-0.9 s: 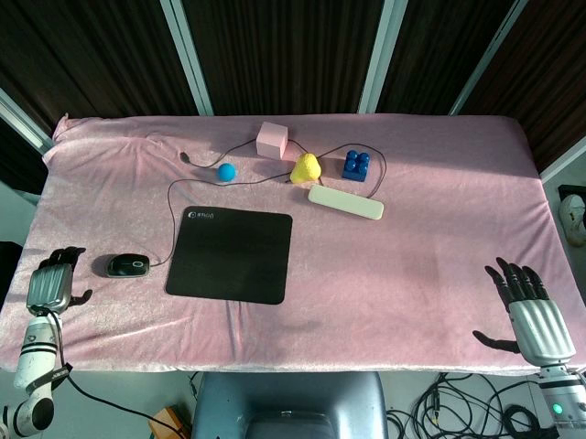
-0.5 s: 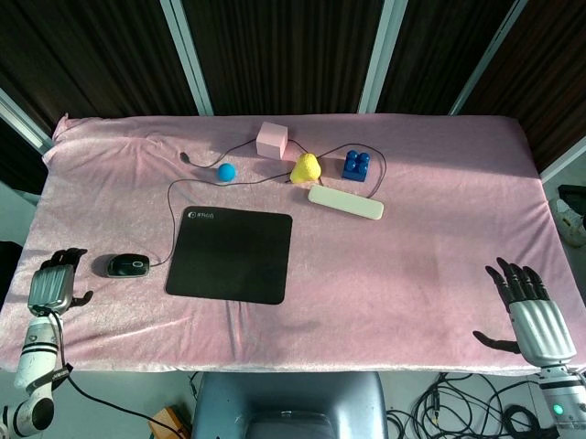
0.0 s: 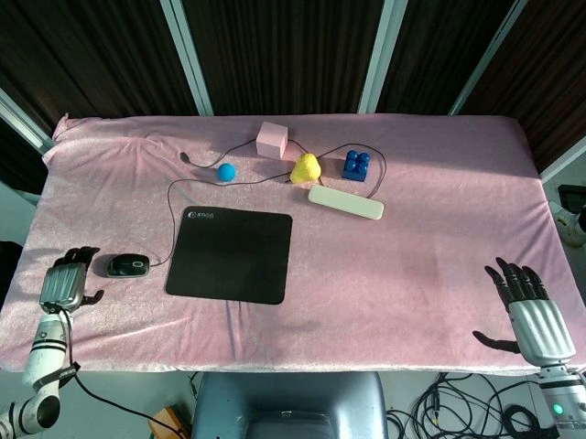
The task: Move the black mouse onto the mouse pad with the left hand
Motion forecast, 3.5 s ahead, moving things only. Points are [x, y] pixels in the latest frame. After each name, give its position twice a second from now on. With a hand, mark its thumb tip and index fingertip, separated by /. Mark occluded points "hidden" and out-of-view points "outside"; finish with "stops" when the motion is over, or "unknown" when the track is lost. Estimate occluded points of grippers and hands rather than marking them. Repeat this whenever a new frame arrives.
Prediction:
black wired mouse: [128, 265] [128, 265] [128, 266] [131, 268] [166, 267] [227, 272] [238, 270] [234, 269]
left robot hand: [102, 291]/[99, 249] [134, 284]/[136, 241] [145, 281]/[147, 243] [149, 279]/[148, 254] [181, 280]/[183, 254] [242, 284]/[247, 258] [251, 284]/[263, 250] [236, 282]/[251, 237]
right robot hand: [473, 332]/[485, 266] [474, 332]/[487, 266] [474, 333]/[486, 267] [473, 334]/[485, 268] [471, 336]/[481, 270] [468, 341]/[473, 274] [467, 344]/[471, 277] [465, 344]/[467, 278]

